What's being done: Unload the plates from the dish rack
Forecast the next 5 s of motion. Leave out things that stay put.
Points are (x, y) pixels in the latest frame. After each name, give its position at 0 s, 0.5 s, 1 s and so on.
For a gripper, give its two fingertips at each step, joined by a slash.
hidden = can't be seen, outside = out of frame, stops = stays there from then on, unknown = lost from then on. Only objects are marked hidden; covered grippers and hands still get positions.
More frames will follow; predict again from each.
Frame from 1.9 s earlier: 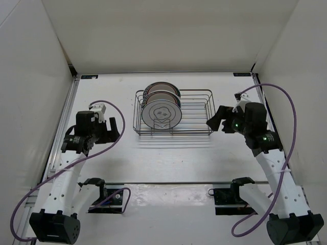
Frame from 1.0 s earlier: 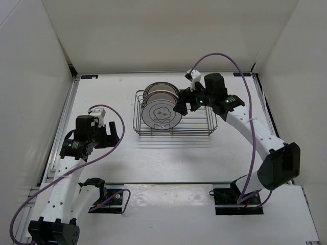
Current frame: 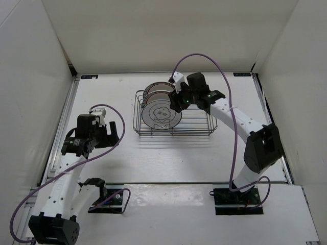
white plate with thin dark rim: (161, 115) (161, 115) (161, 115) (159, 107) (163, 94) (169, 100) (174, 142) (174, 159) (172, 160) (171, 157) (170, 157)
robot's left gripper: (101, 141)/(119, 140) (102, 141)/(119, 140) (102, 142)/(119, 140) (103, 142)/(120, 141) (103, 142)/(120, 140) (101, 142)/(118, 140) (98, 147)/(115, 143) (90, 150)/(107, 144) stops
robot's right gripper: (171, 107)/(177, 101) (170, 106)/(174, 103) (170, 105)/(173, 103) (172, 100)/(172, 100) (174, 91)/(174, 91) (184, 91)/(185, 91) (190, 141)/(190, 141) (189, 155)/(189, 155) (187, 157)/(187, 157) (186, 154)/(186, 154) (184, 155)/(185, 155)

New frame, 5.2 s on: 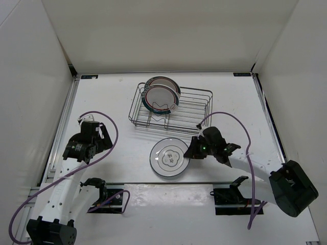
robot's right gripper: (184, 155)/(186, 155) (182, 154)/(190, 154) (190, 145)/(204, 146) (201, 133)/(217, 136) (208, 123)/(220, 125) (187, 93)/(195, 90) (172, 85)/(178, 80) (170, 89)/(175, 85) (170, 90)/(173, 87) (165, 91)/(171, 80) (163, 84)/(166, 73)

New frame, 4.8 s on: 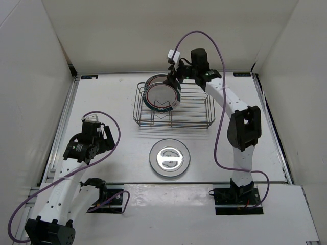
green and red rimmed plate: (161, 97) (161, 97) (161, 97) (162, 96) (162, 90) (166, 82) (198, 105) (216, 145) (220, 156) (217, 156) (214, 156)
robot's right gripper: (163, 82)/(168, 70) (162, 91)/(165, 80) (161, 88)/(163, 83) (162, 86)/(162, 85) (162, 82)/(162, 82) (168, 68)/(168, 68) (208, 88)/(208, 88) (233, 144)/(233, 144) (237, 157)/(237, 157) (234, 159)/(237, 162) (232, 157)/(238, 163)

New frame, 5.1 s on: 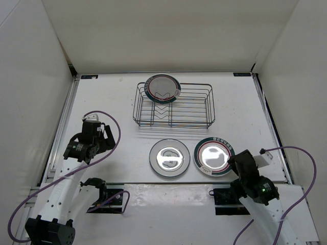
green and red rimmed plate: (162, 89) (162, 89) (162, 89) (162, 89) (162, 89) (162, 88) (163, 88) (164, 88) (168, 89) (164, 81) (164, 70)
wire dish rack: (174, 105) (174, 105) (174, 105) (174, 105) (174, 105) (173, 105) (173, 105) (175, 104) (181, 102) stops
robot's left gripper: (95, 149)/(112, 144) (98, 148)/(115, 144) (106, 111)/(123, 111) (153, 63)/(164, 78) (162, 74)/(167, 89) (158, 64)/(165, 78) (164, 71)/(167, 80) (164, 74)/(165, 78) (168, 79)/(169, 80) (161, 70)/(162, 71) (150, 53)/(151, 53)
robot's right gripper: (232, 157)/(238, 164) (231, 151)/(239, 155) (227, 151)/(235, 153) (220, 150)/(230, 152) (215, 153)/(225, 153) (212, 154)/(222, 153) (211, 154)/(222, 153) (211, 153)/(223, 153) (211, 153)/(223, 153) (212, 153)/(224, 153) (228, 148)/(239, 148)

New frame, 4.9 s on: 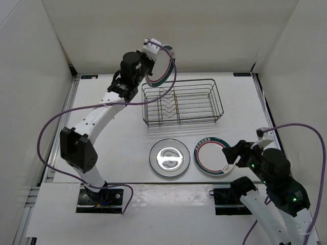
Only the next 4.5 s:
green and red rimmed plate: (160, 66) (186, 92) (209, 146) (215, 150) (216, 152) (214, 154) stops
robot's left gripper: (152, 56)/(153, 57) (168, 78)/(169, 78) (199, 135)/(200, 135) (203, 141)/(204, 141) (205, 142)/(206, 142) (200, 140)/(210, 141) (197, 137)/(212, 143) (170, 129)/(184, 141) (108, 137)/(125, 145) (101, 139)/(119, 145)
robot's right gripper: (224, 148)/(235, 148) (241, 153)/(253, 152) (241, 159)/(254, 158) (239, 160)/(252, 158) (238, 161)/(251, 158) (236, 161)/(250, 158) (235, 161)/(250, 157) (233, 157)/(251, 154) (223, 151)/(241, 147) (223, 151)/(241, 148)

